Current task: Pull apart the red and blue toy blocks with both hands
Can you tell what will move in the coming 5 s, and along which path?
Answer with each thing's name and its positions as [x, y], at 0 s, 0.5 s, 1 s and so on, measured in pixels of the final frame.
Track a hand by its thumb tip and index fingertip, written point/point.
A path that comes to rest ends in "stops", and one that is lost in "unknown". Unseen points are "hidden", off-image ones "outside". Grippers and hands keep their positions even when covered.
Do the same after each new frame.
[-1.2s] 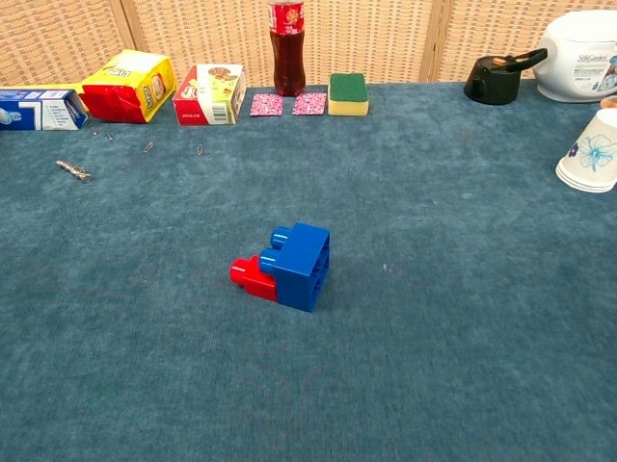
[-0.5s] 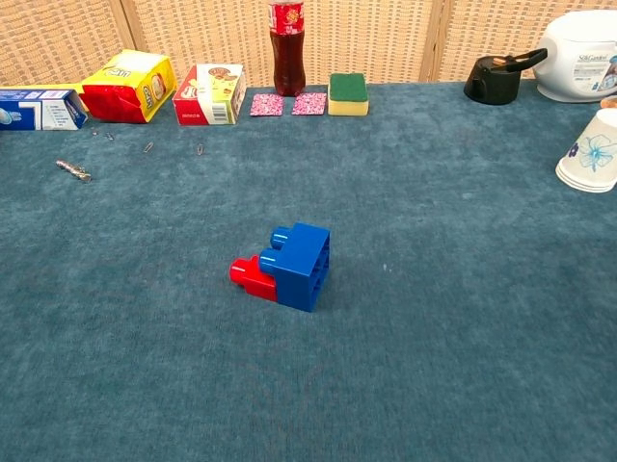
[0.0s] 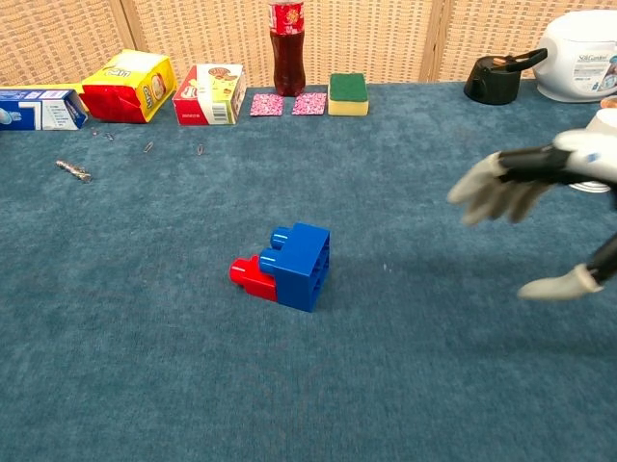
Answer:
red toy block: [255, 278] [255, 278] [255, 278] [255, 278] [255, 278] [255, 278] [257, 278] [263, 279] [264, 277] [272, 259] [310, 215]
blue toy block: [297, 266] [297, 266] [297, 266] [297, 266] [297, 266] [297, 266] [297, 262] [295, 249] [297, 248] [308, 232] [351, 191]
right robot hand: [521, 293]/[449, 198] [403, 304]/[339, 179] [351, 299]/[299, 180] [350, 279]/[306, 172] [340, 284]/[295, 174] [322, 295]/[276, 180] [300, 294]/[264, 181] [313, 273]/[284, 174] [310, 276]/[286, 209] [317, 258]/[304, 192] [359, 218]/[347, 148]

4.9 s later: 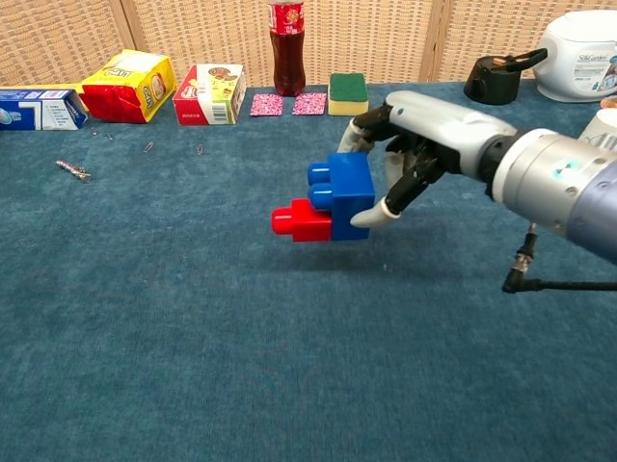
red toy block: [304, 220] [335, 195] [350, 193] [357, 188] [360, 190] [357, 189] [351, 190] [312, 189] [205, 190] [196, 232] [189, 251]
blue toy block: [344, 195] [380, 171] [397, 168] [405, 165] [408, 167] [407, 167] [412, 166] [421, 169] [425, 194] [423, 218] [429, 229]
left robot hand: outside [15, 232]/[71, 144] [168, 200]/[186, 158] [266, 206]/[275, 166] [302, 218]/[307, 179] [340, 214]/[343, 171] [350, 207]/[348, 169] [312, 202]/[308, 170] [203, 204]/[202, 171] [201, 247]/[214, 197] [178, 220]/[211, 127]
right robot hand: [352, 222]/[340, 153] [386, 199]/[376, 129] [404, 196]/[393, 125] [411, 192]/[402, 120] [415, 194]/[404, 122] [413, 194]/[402, 121] [418, 193]/[407, 121] [429, 194]/[419, 125] [434, 218]/[422, 153] [434, 236]/[417, 173] [452, 202]/[427, 140]

